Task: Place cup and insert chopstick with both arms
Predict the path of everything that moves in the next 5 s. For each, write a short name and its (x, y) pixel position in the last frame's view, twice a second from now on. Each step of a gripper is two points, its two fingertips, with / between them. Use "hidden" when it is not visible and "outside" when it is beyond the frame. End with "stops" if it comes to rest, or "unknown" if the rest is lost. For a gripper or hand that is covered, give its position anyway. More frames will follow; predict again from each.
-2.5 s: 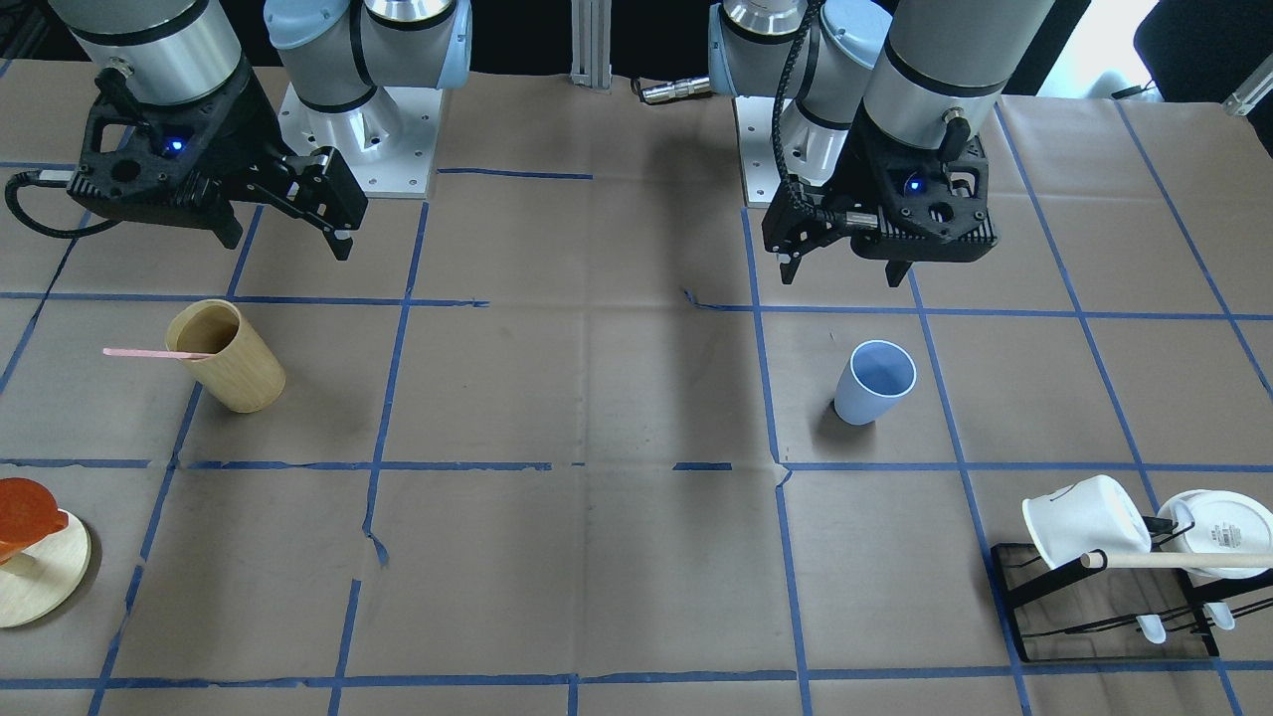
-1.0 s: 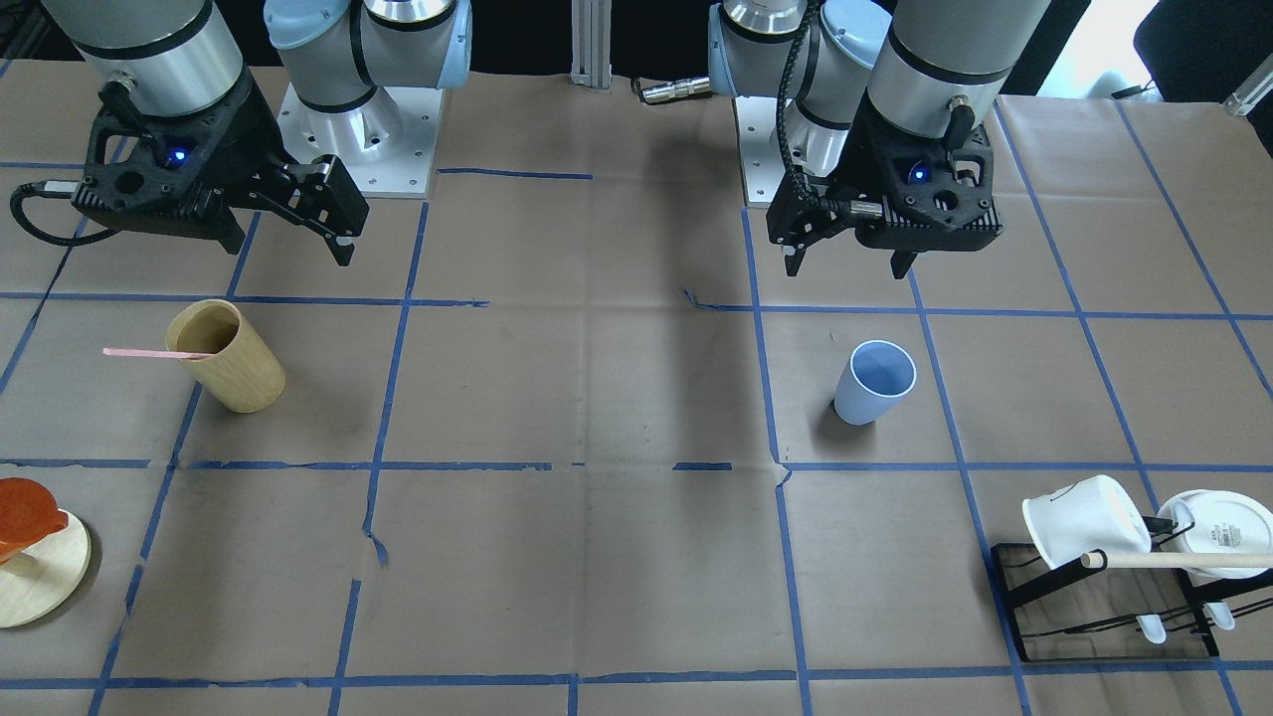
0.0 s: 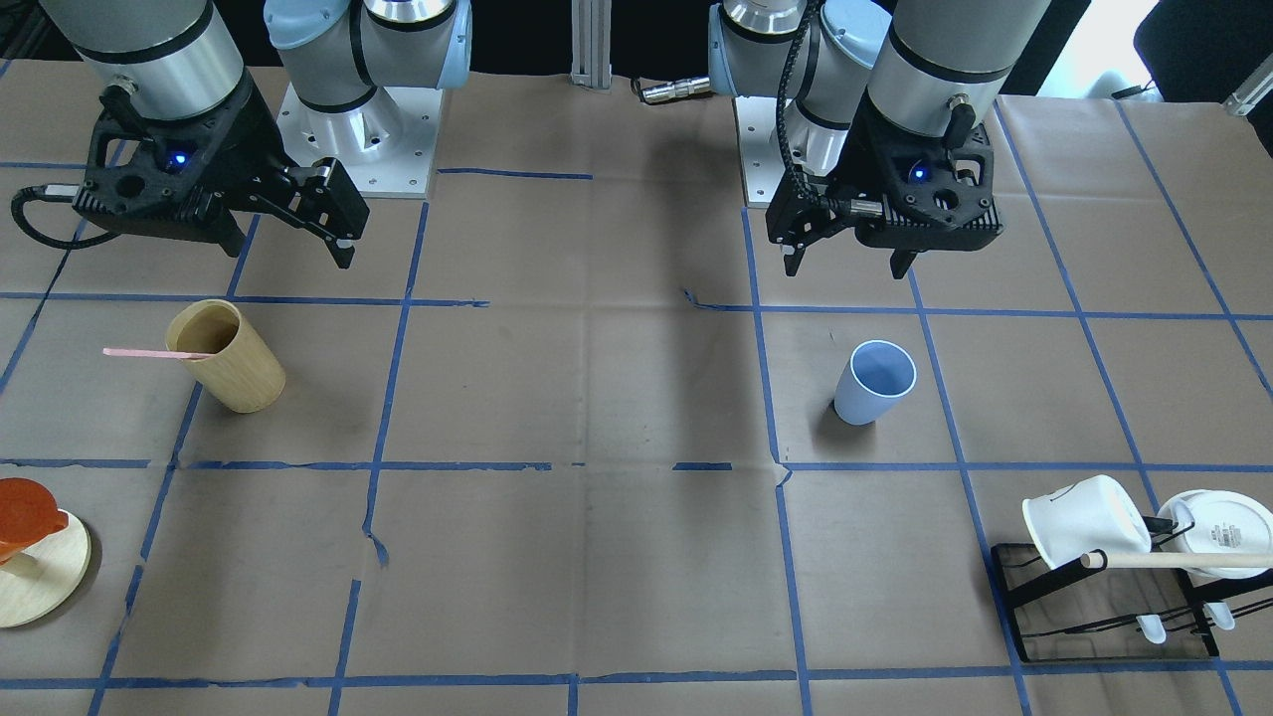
robot's left gripper: (890, 272)/(793, 269) (890, 270)/(794, 267) (895, 271)/(799, 268) (925, 278)/(830, 276) (1002, 295)/(915, 291) (1010, 310)/(928, 306) (1002, 306)/(924, 303) (986, 314)/(913, 313) (970, 344)/(901, 344) (950, 362)/(884, 361) (927, 372)/(881, 372)

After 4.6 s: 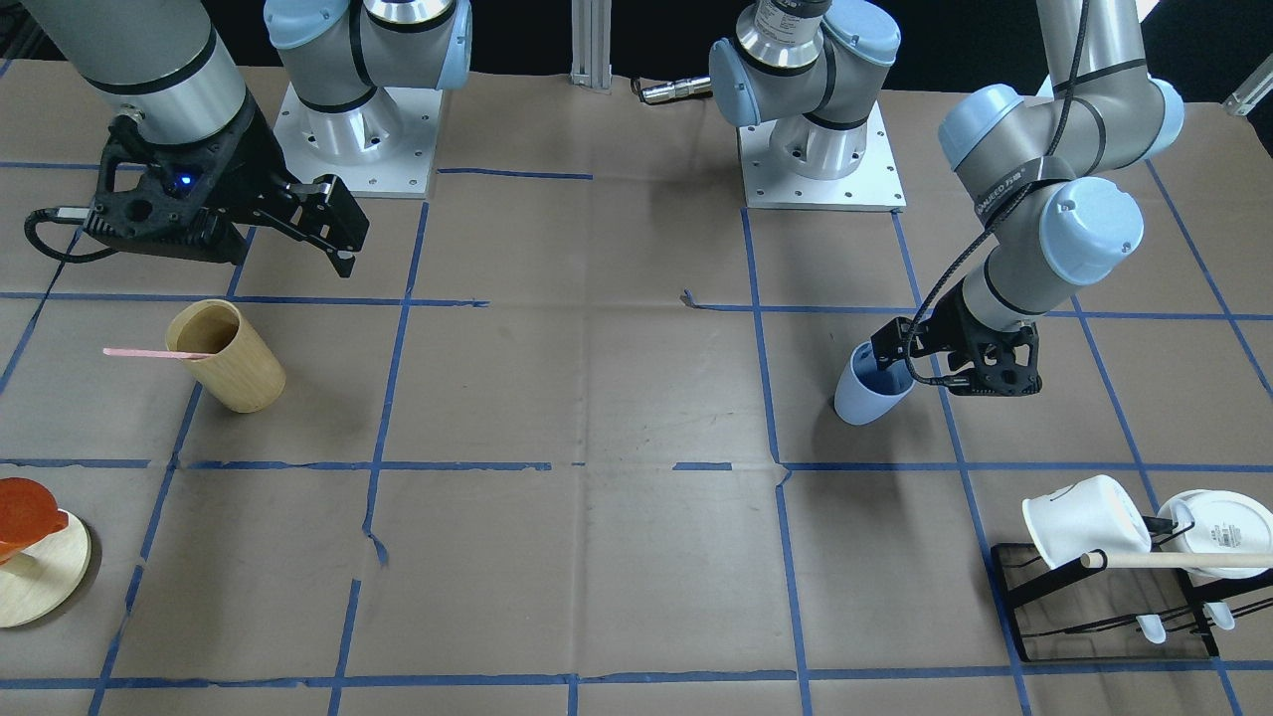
light blue cup: (873, 382) (858, 388) (843, 394) (818, 402) (707, 430) (644, 435) (597, 438) stops
robot's left gripper: (945, 364)/(881, 363) (926, 372)/(881, 372) (904, 378)/(896, 378) (854, 397)/(851, 398) (742, 420)/(738, 421) (640, 423)/(637, 424) (630, 422)/(617, 427) (680, 402)/(613, 418) (778, 345)/(687, 352) (854, 288)/(755, 287) (874, 255)/(779, 250)
robot's right gripper: (345, 268)/(247, 256) (346, 268)/(249, 256) (346, 268)/(250, 256) (350, 271)/(254, 259) (353, 279)/(258, 268) (354, 278)/(259, 267) (351, 281)/(256, 272) (302, 301)/(207, 293) (166, 331)/(78, 321) (133, 355)/(56, 342) (157, 350)/(86, 338)

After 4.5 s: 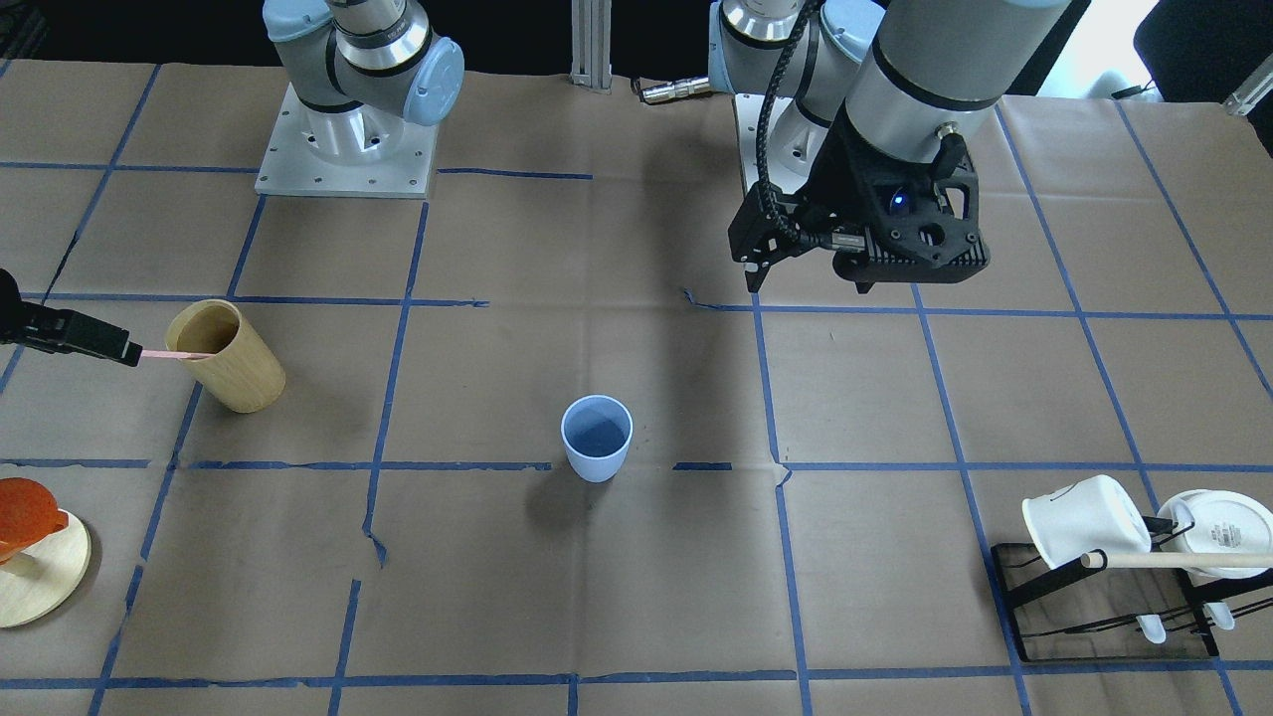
pink chopstick: (171, 354) (171, 354) (171, 354) (171, 354) (171, 354) (225, 332) (282, 308) (361, 310) (486, 364) (546, 396) (560, 415)
robot's left gripper: (853, 289)/(755, 287) (874, 255)/(779, 250) (879, 246)/(786, 241) (883, 253)/(789, 248) stops
robot's right gripper: (133, 355)/(56, 342) (157, 350)/(86, 338) (170, 356)/(105, 346) (164, 353)/(129, 348) (145, 348)/(138, 347) (122, 309)/(115, 307) (181, 263)/(172, 261) (341, 257)/(331, 254) (514, 327)/(505, 324) (536, 386)/(528, 383) (550, 389)/(542, 386)

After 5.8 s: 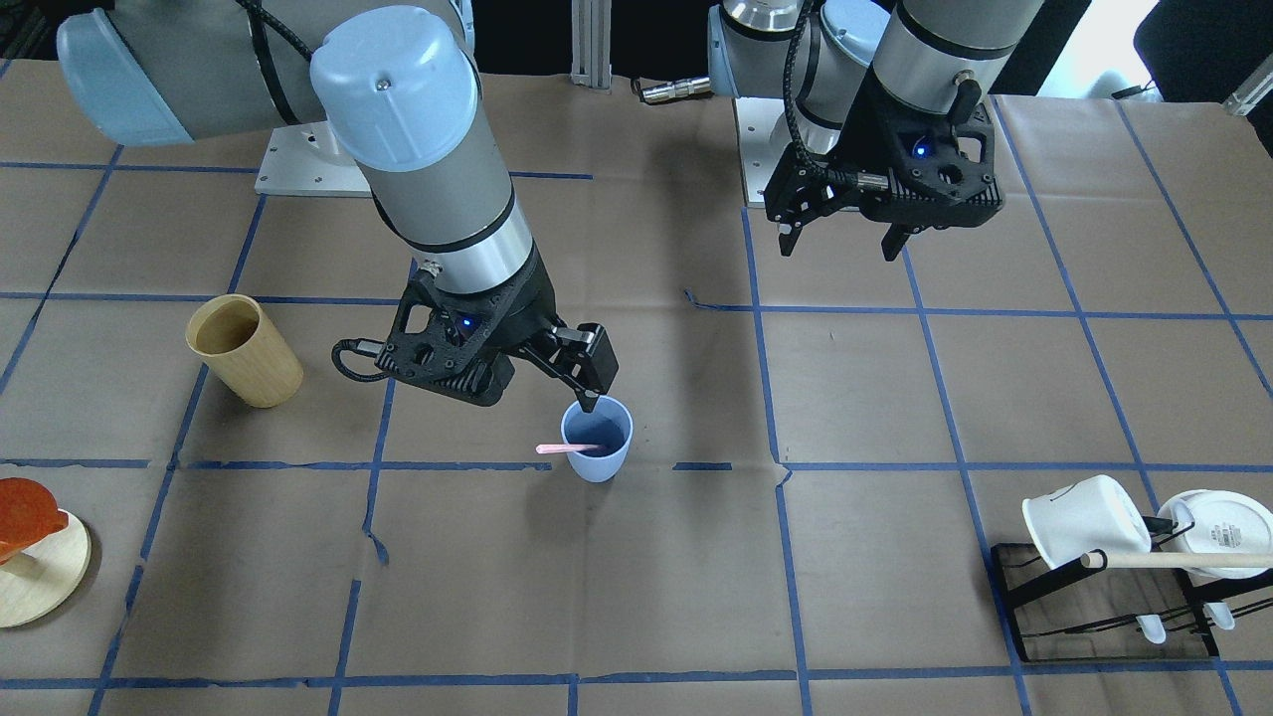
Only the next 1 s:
robot's right gripper: (585, 401)/(511, 380) (503, 366)/(411, 350) (389, 269)/(293, 256)

